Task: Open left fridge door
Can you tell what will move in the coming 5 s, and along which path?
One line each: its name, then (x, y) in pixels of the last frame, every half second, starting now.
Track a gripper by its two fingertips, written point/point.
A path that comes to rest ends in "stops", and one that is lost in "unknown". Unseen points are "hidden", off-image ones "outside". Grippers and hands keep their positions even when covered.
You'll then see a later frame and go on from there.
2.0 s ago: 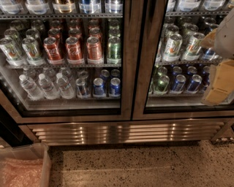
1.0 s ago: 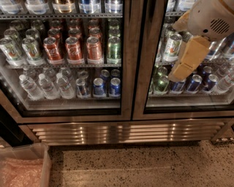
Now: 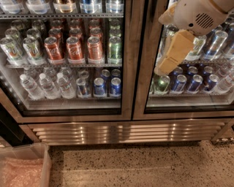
robot gripper with yellow fingers: (157, 73)/(160, 20) (144, 65)/(146, 12) (144, 64)/(147, 12) (138, 52)/(144, 2) (135, 51)/(141, 1) (132, 50)/(140, 1) (131, 49)/(139, 0) (130, 50)/(139, 0) (130, 50)/(140, 0) (128, 44)/(138, 5) (127, 32)/(135, 14)

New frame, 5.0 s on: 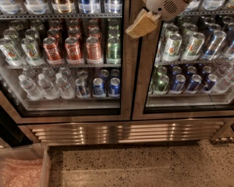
robot gripper with yellow fingers: (127, 32)/(135, 14) (129, 25)/(132, 20) (129, 24)/(133, 20) (130, 24)/(133, 19) (131, 22)/(134, 18) (132, 21)/(135, 17) (132, 19)/(136, 16) (133, 19)/(136, 15) (133, 18)/(136, 15) (133, 19)/(136, 15) (132, 24)/(135, 20)

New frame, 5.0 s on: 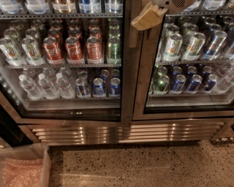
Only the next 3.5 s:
steel-framed glass fridge door: (70, 61) (70, 62) (71, 62) (71, 63) (71, 64) (71, 66) (71, 68) (70, 70)
robot gripper with yellow fingers: (132, 24)/(135, 20) (132, 27)/(135, 22) (133, 30)/(135, 25) (137, 31)/(139, 26) (150, 31)/(150, 25) (158, 29)/(157, 24) (165, 28)/(165, 23) (165, 28)/(165, 23)

